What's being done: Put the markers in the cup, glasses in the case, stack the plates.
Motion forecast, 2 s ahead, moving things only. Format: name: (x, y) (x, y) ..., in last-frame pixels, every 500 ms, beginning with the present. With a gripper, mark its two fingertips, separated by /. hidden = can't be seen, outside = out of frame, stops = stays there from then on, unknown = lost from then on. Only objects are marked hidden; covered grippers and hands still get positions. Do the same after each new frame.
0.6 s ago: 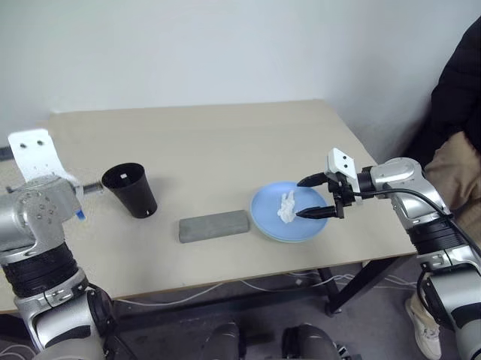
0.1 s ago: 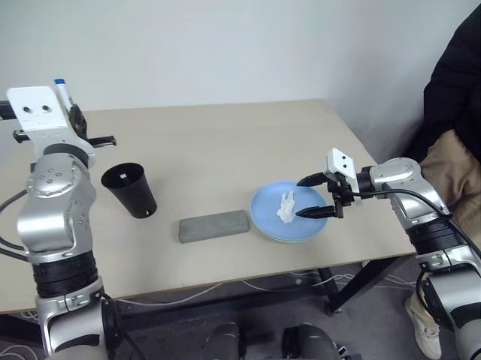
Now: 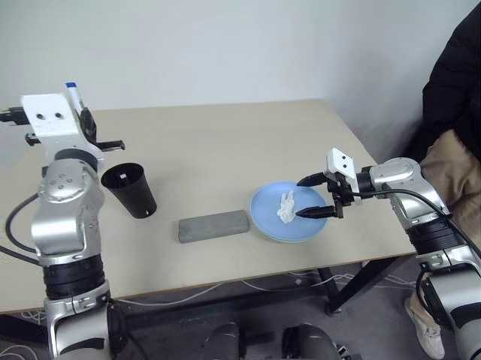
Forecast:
white marker with blue cap: (86, 123) (102, 135) (118, 146) (133, 168) hidden
left gripper: (76, 110)/(86, 107) (93, 122)/(102, 119) (110, 134)/(119, 131) (113, 143)/(137, 140) (101, 146)/(148, 142)

